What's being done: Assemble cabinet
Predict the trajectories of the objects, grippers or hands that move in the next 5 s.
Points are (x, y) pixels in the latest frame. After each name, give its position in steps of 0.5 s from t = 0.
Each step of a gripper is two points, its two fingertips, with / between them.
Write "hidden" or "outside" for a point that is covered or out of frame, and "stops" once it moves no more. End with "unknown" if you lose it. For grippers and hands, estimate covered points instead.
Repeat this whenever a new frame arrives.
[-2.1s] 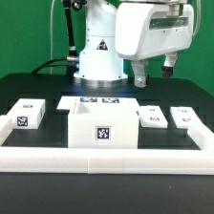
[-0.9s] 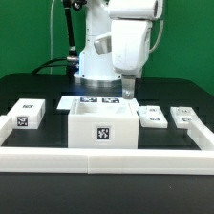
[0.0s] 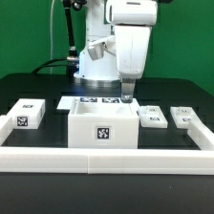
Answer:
white cabinet body: (104, 124) (104, 124) (104, 124) (104, 124) (104, 124) (104, 124) (101, 122) (99, 123) (102, 127) (119, 132) (134, 133)
gripper: (126, 102)/(123, 93) (124, 102)/(122, 93) (119, 101)/(117, 92) (117, 109)/(116, 98) (117, 117)/(116, 105) (116, 118)/(116, 108) (116, 113)/(116, 112) (116, 113)/(116, 112) (115, 116)/(114, 116) (131, 123)/(131, 122) (142, 125)/(141, 124)

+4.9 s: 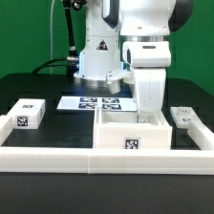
white cabinet body: (131, 133) (144, 134) (162, 135) (171, 136) stops
gripper: (142, 125)/(142, 124) (148, 125)/(148, 124) (167, 127)/(166, 126) (178, 127)/(178, 126) (180, 131)/(175, 123) (182, 135)/(172, 120) (181, 129)/(171, 115) (183, 105)/(176, 95) (192, 103)/(186, 93) (190, 105)/(185, 95) (186, 111)/(182, 100)

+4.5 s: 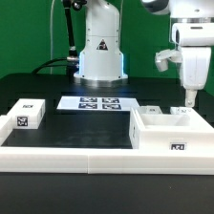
white cabinet door: (185, 118) (185, 118) (185, 118) (186, 117) (186, 116) (181, 109) (173, 100) (171, 102) (173, 103) stops
gripper: (190, 105)/(185, 95) (186, 111)/(182, 100) (187, 117)/(182, 106) (185, 116)/(183, 110) (185, 113)/(184, 112) (183, 108)/(183, 107) (169, 97)/(169, 96) (169, 98)/(168, 97) (171, 99)/(171, 99) stops

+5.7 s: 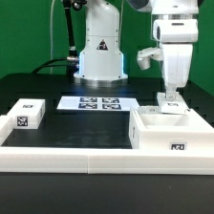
white cabinet door: (173, 103) (175, 107) (176, 109) (177, 111) (181, 116) (184, 120) (186, 122) stops
gripper: (170, 99)/(170, 99) (171, 103)/(170, 102) (173, 106)/(172, 105) (174, 107)/(173, 106) (178, 113)/(177, 112) (181, 117)/(180, 116) (181, 119)/(180, 118) (183, 123)/(178, 115) (185, 128)/(176, 112) (175, 105)/(168, 92) (165, 93)/(161, 82)

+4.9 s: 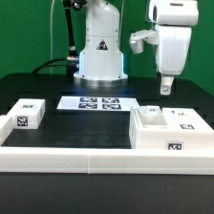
white cabinet door: (152, 117) (152, 117) (152, 117) (152, 117) (152, 117) (152, 116) (152, 115) (151, 112) (149, 106) (148, 99) (148, 99)
gripper: (166, 93)/(161, 82) (165, 93)/(161, 82) (160, 100)/(155, 89) (158, 110)/(154, 98) (156, 115)/(153, 102) (154, 113)/(152, 106) (153, 111)/(152, 110) (152, 110)/(152, 109) (151, 94)/(151, 93) (149, 93)/(148, 92) (150, 92)/(150, 91)

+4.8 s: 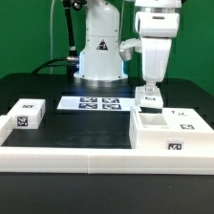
white cabinet door: (149, 98) (147, 100) (145, 102) (146, 102) (148, 104) (146, 102) (145, 102) (145, 102) (145, 102) (147, 105) (148, 106)
gripper: (150, 92)/(150, 91) (148, 94)/(148, 93) (147, 96)/(147, 95) (148, 96)/(148, 95) (149, 98)/(149, 97) (148, 96)/(148, 95) (148, 96)/(148, 95) (146, 96)/(146, 95) (146, 96)/(146, 95) (148, 98)/(148, 97) (148, 100)/(148, 99)

